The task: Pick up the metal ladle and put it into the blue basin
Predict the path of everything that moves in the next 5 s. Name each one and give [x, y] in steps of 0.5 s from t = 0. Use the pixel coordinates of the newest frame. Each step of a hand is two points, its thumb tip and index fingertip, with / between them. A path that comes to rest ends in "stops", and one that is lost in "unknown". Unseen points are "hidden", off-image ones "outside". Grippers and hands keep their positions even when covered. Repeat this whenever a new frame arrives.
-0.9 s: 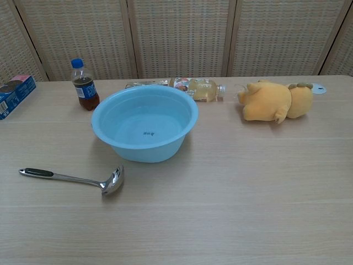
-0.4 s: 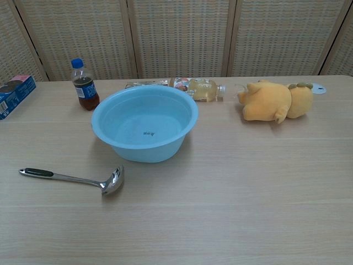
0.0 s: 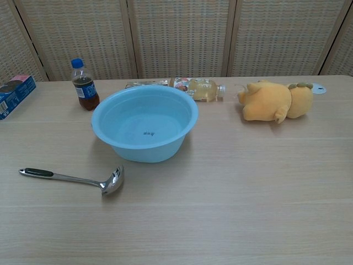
metal ladle with black handle: [78, 179] [78, 179] [78, 179] [78, 179] [78, 179] [79, 179] [82, 173] [84, 156] [94, 108] [107, 80] [116, 93]
five-fingered robot hand: outside outside [23, 169]/[33, 153] [35, 177]/[42, 166] [40, 179]/[48, 169] [45, 177]/[51, 168] [40, 164]/[47, 155] [35, 138]/[42, 128] [42, 88]/[48, 78] [61, 59]/[66, 51] [81, 72]/[83, 64]

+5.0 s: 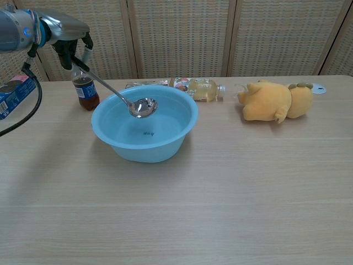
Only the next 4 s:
metal ladle with black handle: [116, 93] [130, 110] [141, 115] [141, 118] [137, 119] [143, 113] [150, 97] [143, 89] [137, 86]
five-fingered robot hand: [81, 72]/[83, 64] [97, 82]/[104, 76] [109, 85]/[114, 81] [111, 86]/[116, 81] [109, 87]/[115, 83] [111, 83]/[117, 78] [112, 72]/[117, 66] [102, 60]/[108, 56] [95, 54]/[101, 50]

